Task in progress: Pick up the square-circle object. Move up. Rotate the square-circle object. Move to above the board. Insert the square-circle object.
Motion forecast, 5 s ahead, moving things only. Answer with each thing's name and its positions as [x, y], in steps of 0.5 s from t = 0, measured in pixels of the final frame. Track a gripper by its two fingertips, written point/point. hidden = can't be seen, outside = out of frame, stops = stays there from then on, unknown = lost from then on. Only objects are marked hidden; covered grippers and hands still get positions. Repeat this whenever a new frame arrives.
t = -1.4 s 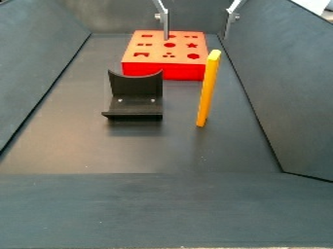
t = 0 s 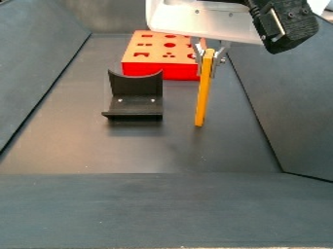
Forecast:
yellow two-pronged square-circle peg: [204, 87] [205, 85] [206, 84] [208, 69] [212, 29] [215, 19] [215, 30] [215, 42] [213, 52] [211, 62] [208, 71]
gripper: [192, 72]/[220, 77] [196, 72]/[216, 75] [197, 72]/[217, 75] [200, 51]/[221, 55] [205, 7]/[226, 9] outside outside [207, 15]/[228, 15] [203, 49]/[221, 49] [200, 59]/[218, 59] [200, 59]/[218, 59]

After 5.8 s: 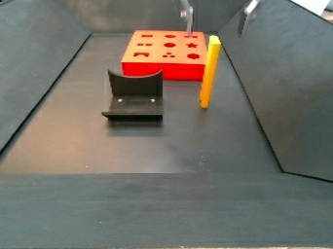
yellow two-pronged square-circle peg: [210, 72] [210, 72] [210, 72] [210, 72] [210, 72] [210, 72] [210, 72] [210, 73] [194, 47] [183, 18] [178, 0]
gripper: [192, 33]/[237, 34] [194, 22]/[241, 26] [196, 20]/[240, 29] [200, 18]/[236, 31] [206, 17]/[230, 32] [212, 17]/[223, 33] [211, 36]/[220, 54] [209, 59]/[212, 67] [192, 29]/[194, 37] outside outside

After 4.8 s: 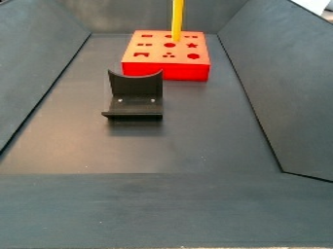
yellow two-pronged square-circle peg: [178, 0] hidden hidden hidden hidden hidden hidden [191, 1] [191, 3] [192, 7] [193, 15]
gripper: outside outside outside outside outside outside outside outside outside outside [186, 3]/[198, 2]

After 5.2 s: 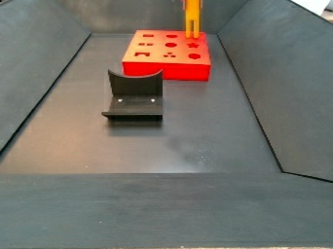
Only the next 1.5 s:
yellow two-pronged square-circle peg: [193, 18] [193, 22] [196, 24] [197, 25]
gripper: [186, 8]/[198, 7] [186, 13]/[198, 12] [191, 15]/[203, 15] [191, 15]/[203, 17]

